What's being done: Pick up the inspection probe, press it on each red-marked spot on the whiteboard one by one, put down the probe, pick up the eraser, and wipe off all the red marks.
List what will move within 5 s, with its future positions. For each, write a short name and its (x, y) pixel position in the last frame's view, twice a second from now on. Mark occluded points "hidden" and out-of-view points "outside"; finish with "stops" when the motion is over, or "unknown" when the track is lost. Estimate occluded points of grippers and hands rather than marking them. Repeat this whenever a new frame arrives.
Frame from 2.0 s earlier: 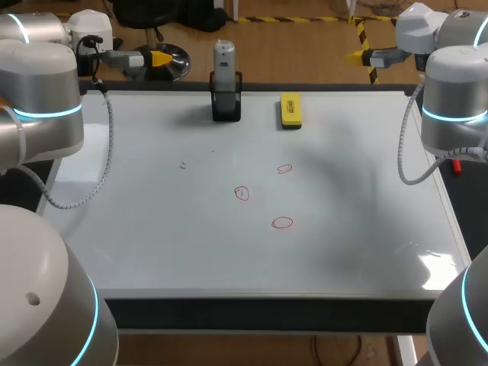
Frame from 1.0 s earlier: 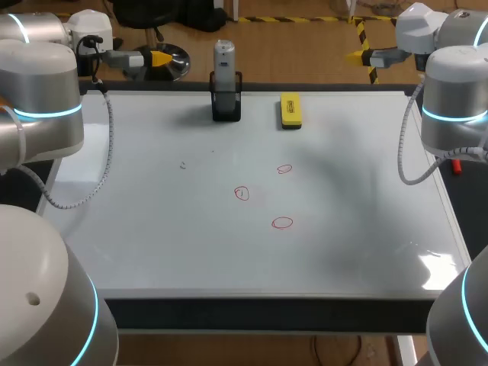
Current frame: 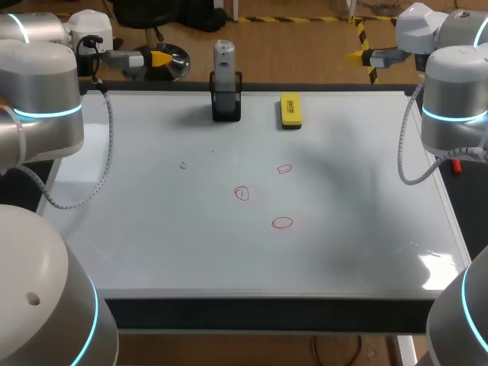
robot's left gripper: (143, 48) (143, 48) (149, 49) (168, 46) (193, 48) (214, 55) (223, 61) (230, 66) (236, 68) stops

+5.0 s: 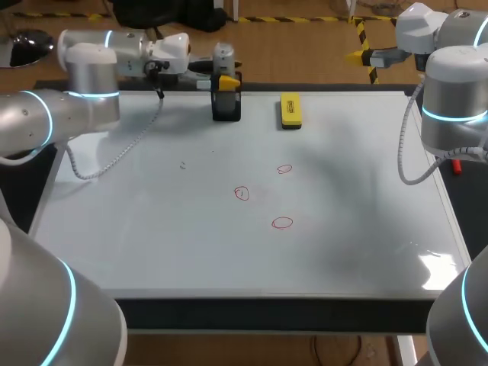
gray inspection probe: (224, 79) (225, 79) (226, 78) (227, 72) (225, 56) (219, 41) (208, 34) (195, 48) (186, 68) (185, 80) (185, 86)
robot's left gripper: (235, 72) (235, 73) (236, 72) (237, 66) (236, 46) (230, 28) (218, 21) (205, 37) (195, 57) (194, 68) (194, 74)

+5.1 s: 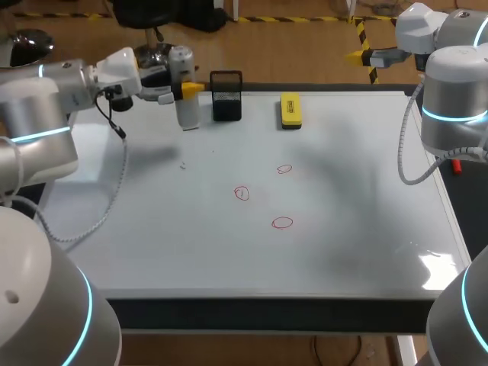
gray inspection probe: (185, 88) (179, 96) (176, 102) stops
robot's left gripper: (194, 76) (188, 85) (185, 90) stops
robot's right gripper: (370, 41) (370, 41) (370, 41) (370, 41) (370, 41) (370, 41) (369, 40) (342, 36) (318, 47) (307, 56) (305, 69)

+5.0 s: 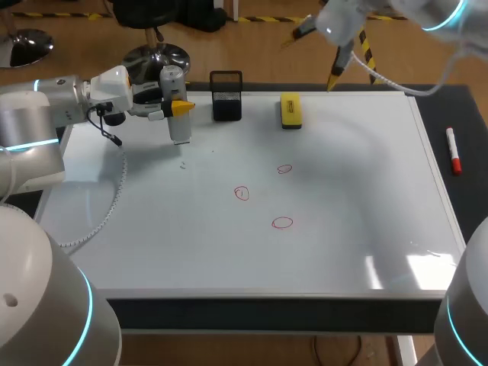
yellow whiteboard eraser: (291, 111) (291, 111) (291, 111) (291, 111) (291, 111) (291, 111) (291, 111) (291, 111) (291, 111) (292, 109) (298, 98)
robot's right gripper: (305, 69) (307, 81) (299, 87) (295, 92) (292, 93) (290, 97) (288, 101) (290, 106) (292, 107) (292, 107) (297, 96)

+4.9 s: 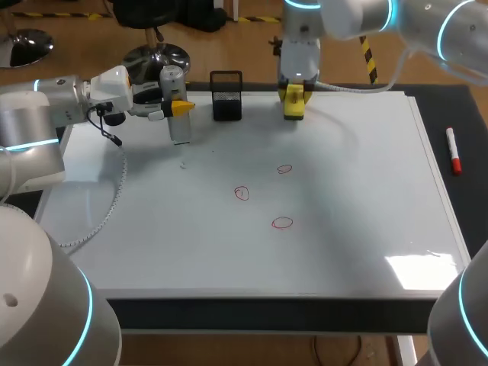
gray inspection probe: (176, 104) (176, 104) (176, 104) (176, 104) (176, 104) (179, 104) (182, 104) (196, 108) (221, 118) (230, 132) (233, 140)
yellow whiteboard eraser: (294, 101) (314, 86) (339, 76) (363, 80) (375, 86) stops
robot's left gripper: (185, 93) (185, 93) (185, 93) (185, 93) (185, 93) (185, 93) (187, 93) (206, 96) (232, 108) (241, 122) (246, 134)
robot's right gripper: (295, 98) (316, 83) (343, 71) (370, 78) (383, 85) stops

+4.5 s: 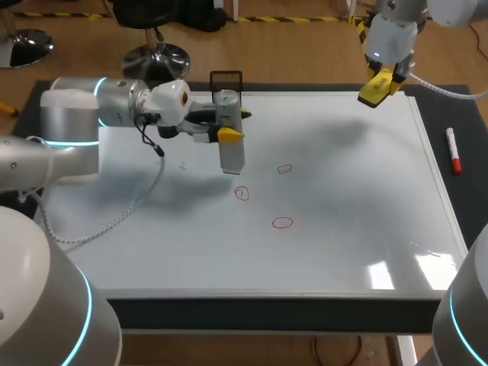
gray inspection probe: (230, 132) (233, 140) (235, 148) (238, 156) (240, 158) (240, 158) (240, 158) (236, 148) (222, 126) (199, 107) (176, 96)
robot's left gripper: (241, 122) (246, 134) (247, 143) (249, 148) (251, 149) (251, 149) (251, 149) (249, 140) (233, 116) (208, 96) (184, 85)

